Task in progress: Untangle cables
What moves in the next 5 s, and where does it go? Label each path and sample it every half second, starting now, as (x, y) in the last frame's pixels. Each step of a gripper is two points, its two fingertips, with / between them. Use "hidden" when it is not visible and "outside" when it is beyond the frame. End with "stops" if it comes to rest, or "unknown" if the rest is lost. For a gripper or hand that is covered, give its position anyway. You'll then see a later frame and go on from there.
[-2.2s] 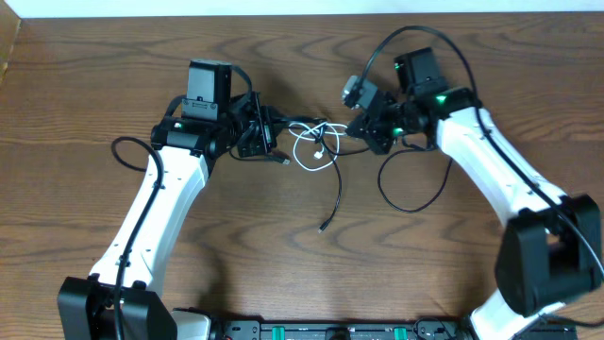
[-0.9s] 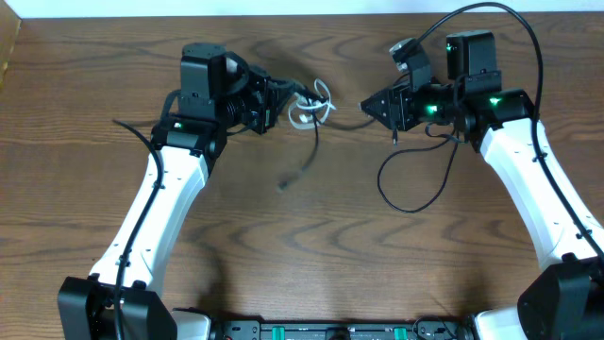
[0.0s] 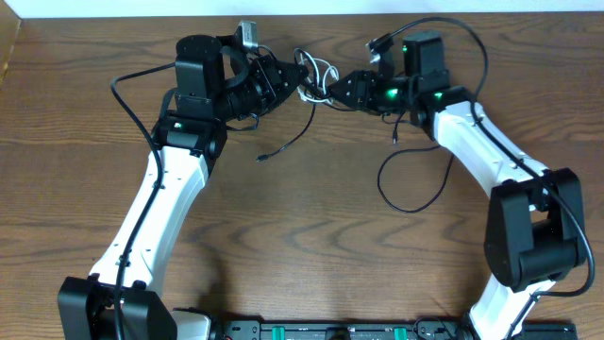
white cable: (317, 80) (301, 90) (304, 92) (315, 92) (327, 100) (350, 119) (379, 136) (352, 150) (348, 154) stops
long thin black cable: (381, 144) (376, 151) (376, 151) (375, 152) (381, 154) (394, 151) (415, 157) (415, 168) stops
short thick black cable: (283, 81) (277, 81) (277, 79) (284, 70) (292, 68) (297, 74) (302, 87) (293, 156) (289, 174) stops
robot's left gripper: (305, 71)/(306, 70) (305, 71)/(306, 70) (307, 66)/(308, 65) (310, 54)/(311, 53) (312, 46)/(312, 46) (299, 47)/(300, 46) (284, 49)/(285, 48) (260, 130)/(264, 126) (250, 133)/(272, 130) (306, 142)/(325, 148) (326, 143)/(344, 150)
robot's right gripper: (328, 90)/(341, 95) (306, 103)/(318, 110) (305, 108)/(317, 116) (312, 119)/(324, 127) (341, 136)/(353, 142) (375, 137)/(390, 143) (422, 145)/(439, 151) (379, 154)/(396, 155) (377, 153)/(395, 153) (375, 149)/(395, 149) (377, 148)/(397, 149)

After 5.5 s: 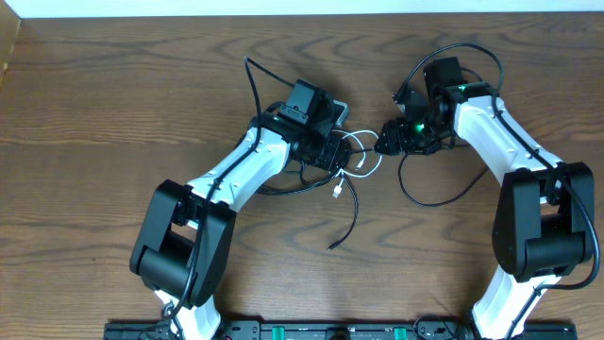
robot's left gripper: (332, 153)/(345, 158) (335, 161)/(339, 162) (337, 160)/(338, 161) (331, 173)/(332, 173) stops
robot's right gripper: (376, 148)/(397, 149) (376, 148)/(397, 148) (376, 147)/(396, 148) (364, 153)/(385, 152) (354, 158)/(375, 155) stops

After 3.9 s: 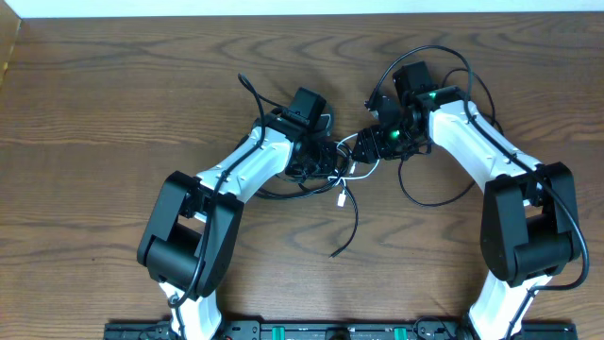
robot's left gripper: (331, 172)/(333, 172) (331, 172)/(333, 172) (331, 172)/(333, 172) (331, 172)/(333, 172) (331, 172)/(333, 172) (331, 172)/(333, 172) (331, 172)/(333, 172) (331, 172)/(333, 172) (306, 158)/(307, 158) (296, 145)/(297, 145) (318, 159)/(328, 159)
robot's right gripper: (353, 156)/(375, 154) (353, 156)/(375, 154) (353, 156)/(375, 153) (353, 156)/(375, 153) (353, 156)/(375, 153) (353, 156)/(375, 153) (353, 156)/(375, 153) (353, 156)/(375, 153) (349, 155)/(369, 151) (343, 139)/(363, 133) (371, 133)/(398, 135)

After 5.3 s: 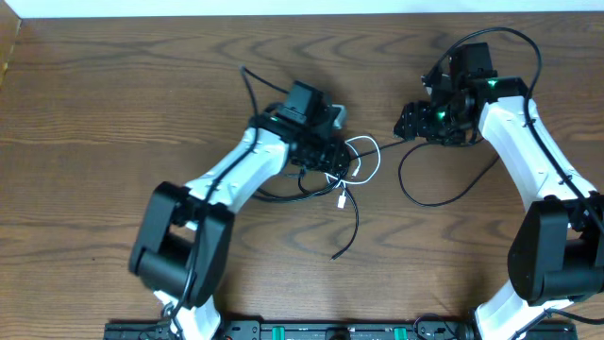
white cable: (350, 165) (347, 165) (343, 144) (336, 138) (334, 130) (344, 120) (355, 115) (349, 113) (339, 115) stops
long thin black cable: (415, 168) (415, 167) (415, 159) (411, 155) (407, 153) (400, 156) (394, 161) (394, 161) (397, 161) stops
short thick black cable: (291, 178) (288, 176) (291, 164) (286, 159) (293, 153) (292, 138) (278, 123) (288, 127) (313, 140) (323, 126) (322, 127)
robot's left gripper: (338, 161)/(350, 164) (344, 171)/(345, 172) (346, 140)/(348, 141) (336, 131)/(338, 132) (323, 115)/(324, 115) (284, 96)/(285, 95) (273, 94)/(274, 93) (283, 94)/(284, 94) (310, 108)/(312, 108) (308, 102)/(310, 101) (315, 106)/(316, 105)
robot's right gripper: (396, 130)/(423, 135) (395, 135)/(423, 137) (366, 135)/(387, 133) (340, 136)/(357, 134) (381, 134)/(383, 135) (423, 138)/(423, 138) (452, 138)/(452, 138) (398, 129)/(407, 128) (392, 111)/(414, 109) (351, 122)/(369, 106) (330, 124)/(345, 108)

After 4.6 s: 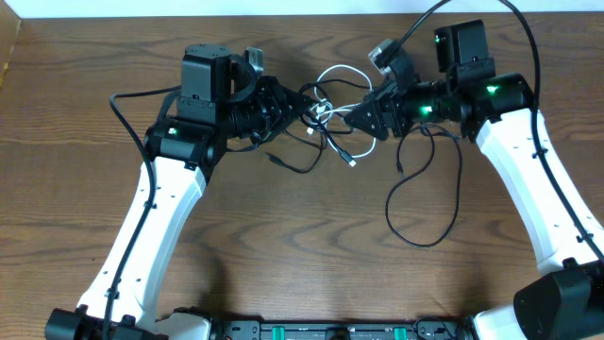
white cable: (340, 110) (339, 113) (339, 115) (344, 118) (349, 121) (342, 150) (330, 144) (325, 141) (327, 140) (329, 139) (317, 142)
short thick black cable: (326, 121) (320, 130) (315, 139) (312, 138) (310, 137) (306, 137) (306, 136) (304, 136) (300, 137) (296, 139) (294, 140)
robot's left gripper: (309, 102)/(310, 101) (317, 108)/(318, 107) (322, 121)/(325, 120) (302, 137)/(305, 137) (300, 137)/(302, 137) (304, 138)/(306, 139) (303, 137)/(305, 137) (300, 137)/(302, 137) (299, 139)/(300, 139) (298, 139)/(300, 139) (291, 141)/(293, 141)
robot's right gripper: (346, 117)/(363, 102) (328, 126)/(339, 114) (337, 116)/(337, 116) (371, 100)/(371, 100) (375, 102)/(376, 101) (443, 88)/(443, 88) (407, 96)/(416, 93) (326, 132)/(334, 113) (303, 152)/(311, 128) (308, 141)/(308, 141) (440, 61)/(440, 61)

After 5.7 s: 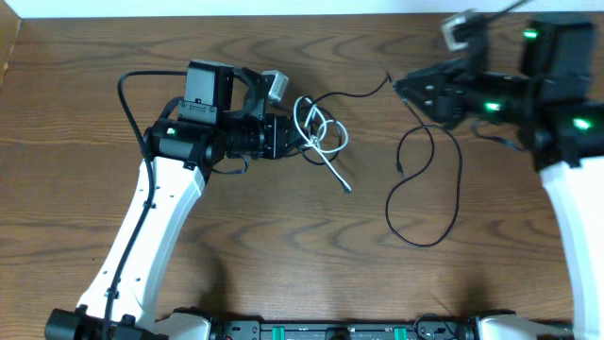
white cable: (321, 136) (333, 136) (330, 136) (331, 139) (334, 144) (325, 143) (321, 133) (318, 122) (313, 165) stops
short thick black cable: (305, 138) (319, 133) (313, 134) (307, 133) (309, 129) (304, 134) (296, 142) (288, 149) (292, 182) stops
robot's left gripper: (305, 134)/(307, 135) (317, 131)/(318, 132) (316, 129)/(317, 130) (315, 132)/(316, 133) (316, 133)/(318, 134) (284, 137)/(285, 137) (282, 132)/(283, 131) (293, 124)/(294, 117) (291, 139)/(294, 100) (257, 158)/(284, 156) (274, 170)/(296, 182)
robot's right gripper: (396, 86)/(403, 81) (339, 113)/(347, 108) (318, 125)/(325, 120) (333, 128)/(333, 128) (355, 124)/(355, 124) (435, 92)/(435, 92) (386, 108)/(397, 104) (368, 115)/(383, 109) (341, 131)/(361, 119) (346, 129)/(370, 116) (349, 129)/(375, 115)

